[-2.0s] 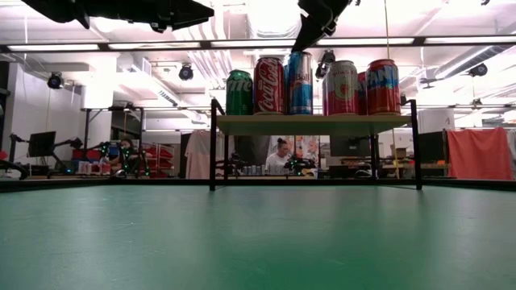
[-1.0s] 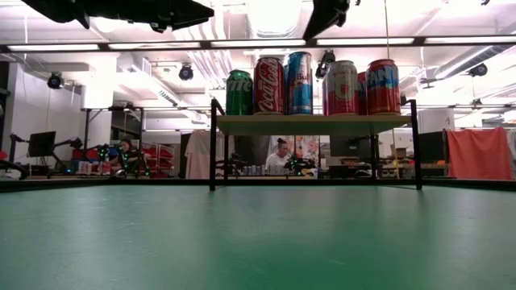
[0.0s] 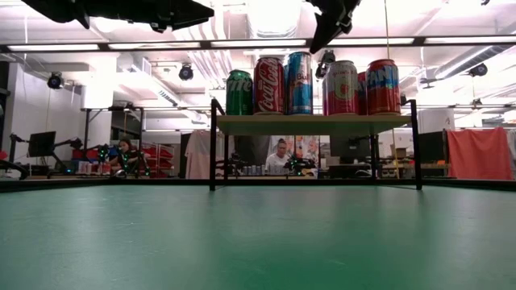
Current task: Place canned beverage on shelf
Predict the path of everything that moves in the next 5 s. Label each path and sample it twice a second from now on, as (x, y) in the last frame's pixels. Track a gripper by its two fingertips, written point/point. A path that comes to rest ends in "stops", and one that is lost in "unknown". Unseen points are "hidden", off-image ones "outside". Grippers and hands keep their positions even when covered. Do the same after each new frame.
robot's right gripper: (311, 53)/(312, 53) (308, 55)/(308, 55) (306, 58)/(306, 58) (295, 49)/(295, 49) (287, 53)/(287, 53) (290, 53)/(290, 53) (290, 46)/(290, 46) (299, 43)/(299, 43) (305, 51)/(305, 51) (303, 51)/(303, 51) (298, 48)/(298, 48)

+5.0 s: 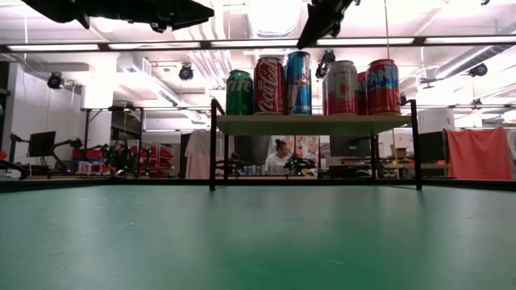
robot's left gripper: (208, 19)/(213, 14) (209, 7)/outside outside outside outside outside outside outside outside outside outside
robot's right gripper: (298, 48)/(298, 48) (291, 7)/(291, 7) outside outside outside outside outside outside outside outside (331, 28)/(339, 57)

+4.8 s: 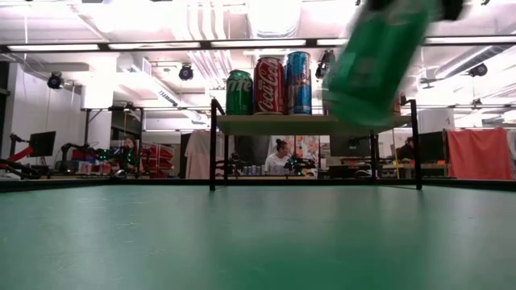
green Sprite can: (377, 59) (279, 80) (236, 74) (213, 60) (208, 51) (206, 11) (214, 21) (216, 37) (220, 45) (226, 48) (231, 51)
robot's left gripper: outside (221, 15)/outside (218, 69)/(227, 56) (219, 79)/(231, 73) (218, 69)/(228, 64) (222, 18)/(227, 3) (227, 22)/(232, 7) (225, 52)/(233, 41) (231, 68)/(240, 57) (233, 73)/(244, 64) (239, 65)/(249, 55)
robot's right gripper: (381, 10)/(396, 48) (285, 48)/(290, 65) (240, 44)/(247, 60) (215, 32)/(225, 49) (211, 14)/(224, 38) outside outside outside outside/(278, 7) outside/(279, 11) outside

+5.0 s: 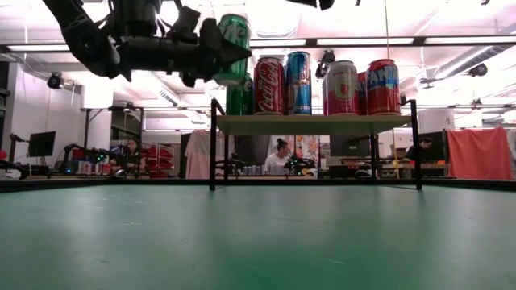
green Sprite can: (231, 51) (231, 41) (231, 35) (231, 35) (232, 34) (234, 34) (233, 40) (229, 52) (230, 68) (232, 74) (232, 76)
robot's left gripper: (239, 65)/(249, 55) (241, 49)/(250, 37) (239, 47)/(248, 35) (239, 46)/(248, 35) (238, 47)/(248, 35) (236, 49)/(248, 30) (207, 45)/(218, 40) (194, 47)/(205, 45) (196, 51)/(204, 49) (201, 61)/(210, 60) (205, 69)/(212, 70)
robot's right gripper: outside outside (221, 9)/(238, 22) (218, 16)/(231, 27) (219, 12)/(232, 23) (221, 14)/(233, 24) (223, 20)/(236, 29) (214, 34)/(228, 42) (214, 51)/(227, 55) (218, 57)/(232, 59) (217, 58)/(232, 60)

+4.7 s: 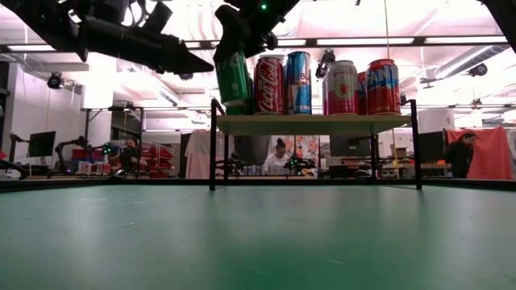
robot's left gripper: (204, 66)/(212, 67) (206, 68)/(212, 69) (208, 64)/(212, 64) (213, 69)/(222, 68) (218, 77)/(228, 76) (218, 79)/(228, 79) (214, 78)/(222, 80) (209, 77)/(217, 78) stops
robot's right gripper: (218, 59)/(232, 61) (217, 58)/(232, 60) (218, 59)/(232, 61) (217, 57)/(231, 60) (218, 58)/(232, 60) (218, 61)/(233, 63) (217, 61)/(234, 64) (216, 68)/(232, 70) stops

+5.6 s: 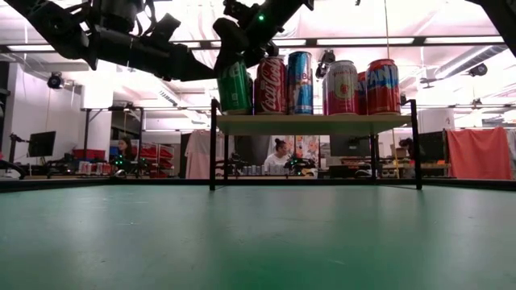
robot's right gripper: (218, 70)/(235, 72) (219, 71)/(235, 72) (218, 69)/(235, 71) (218, 69)/(234, 71) (217, 69)/(235, 71) (217, 68)/(235, 71) (216, 67)/(235, 71) (216, 67)/(234, 71) (215, 66)/(234, 71) (215, 66)/(234, 70) (218, 37)/(237, 44)

